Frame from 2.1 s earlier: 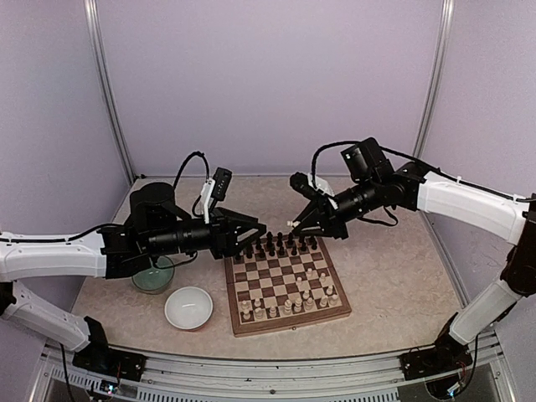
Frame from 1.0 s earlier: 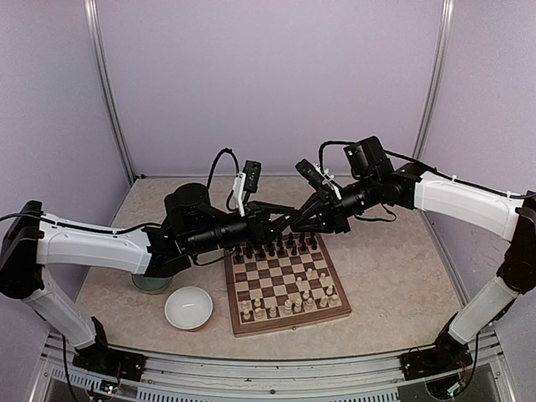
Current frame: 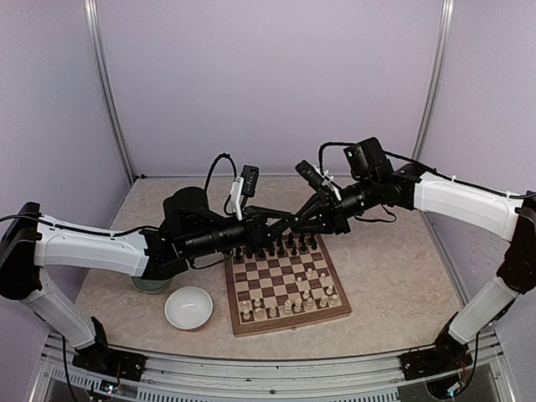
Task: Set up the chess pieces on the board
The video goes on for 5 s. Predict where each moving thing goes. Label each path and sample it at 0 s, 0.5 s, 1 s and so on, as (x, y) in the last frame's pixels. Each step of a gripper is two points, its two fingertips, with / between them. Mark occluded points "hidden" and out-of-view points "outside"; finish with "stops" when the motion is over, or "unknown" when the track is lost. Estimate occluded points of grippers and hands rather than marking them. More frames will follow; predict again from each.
white pawn: hidden (291, 224) hidden hidden hidden hidden hidden hidden hidden (269, 301) (269, 301)
robot's left gripper: (289, 216)/(293, 218) (289, 220)/(291, 222) (266, 246)/(269, 249) (270, 289)/(272, 292) (273, 293)/(275, 296) (270, 297)/(273, 301) (271, 299)/(275, 304) (265, 289)/(272, 299) (261, 201)/(274, 210) (237, 188)/(250, 189) (239, 188)/(252, 190)
robot's right gripper: (293, 228)/(292, 225) (304, 240)/(302, 225) (337, 237)/(341, 218) (337, 237)/(340, 218) (337, 237)/(340, 218) (337, 238)/(340, 219) (337, 238)/(340, 219) (337, 239)/(341, 220) (319, 257)/(319, 244) (314, 276)/(312, 263) (308, 275)/(307, 268)

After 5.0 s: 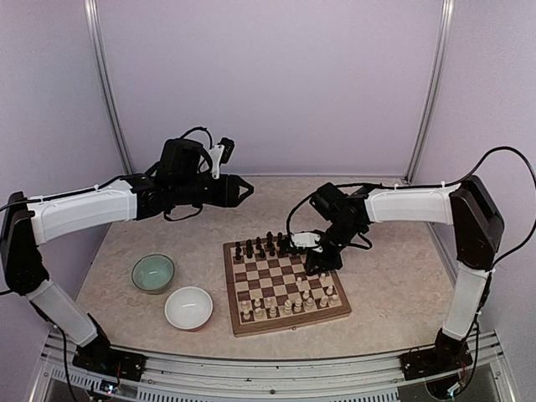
white pawn: (310, 273) (306, 270) (287, 279) (282, 294) (281, 298) stops
white pawn: (299, 282) (299, 282) (299, 282) hidden hidden hidden hidden (299, 282) (299, 282) (299, 282) (292, 293)
robot's right gripper: (308, 275)/(307, 268) (307, 270)/(307, 267) (283, 278)/(282, 275) (283, 292)/(282, 289) (281, 296)/(280, 294) (281, 299)/(280, 295) (282, 301)/(279, 293) (292, 278)/(290, 269) (300, 282)/(298, 273) (300, 280)/(299, 277) (293, 291)/(293, 288)

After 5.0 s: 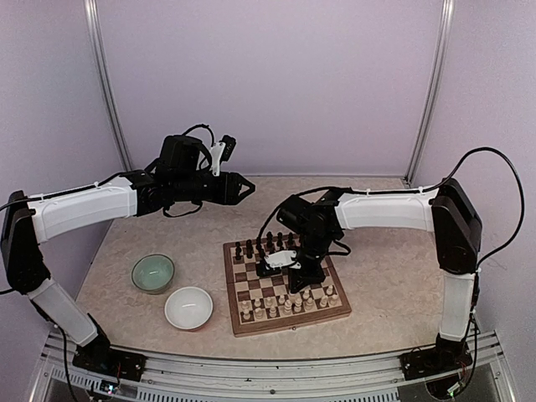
white pawn: hidden hidden hidden (322, 277) (322, 277) (322, 277) (322, 277) (321, 280) (318, 287) (318, 292) (318, 292)
robot's right gripper: (293, 290)/(293, 288) (295, 294)/(294, 292) (295, 299)/(293, 292) (294, 288)/(292, 279) (320, 271)/(320, 261) (323, 273)/(323, 263) (321, 275)/(321, 264) (323, 280)/(323, 272) (318, 284)/(318, 282) (317, 290)/(316, 288) (318, 292)/(317, 288)

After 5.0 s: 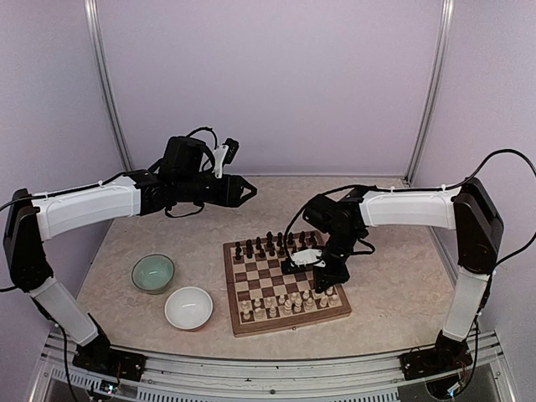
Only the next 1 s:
robot's left gripper: (242, 190)/(255, 192) (242, 191)/(256, 193) (214, 169)/(242, 178)
robot's right gripper: (318, 291)/(317, 288) (318, 277)/(317, 268) (368, 193)/(387, 165)

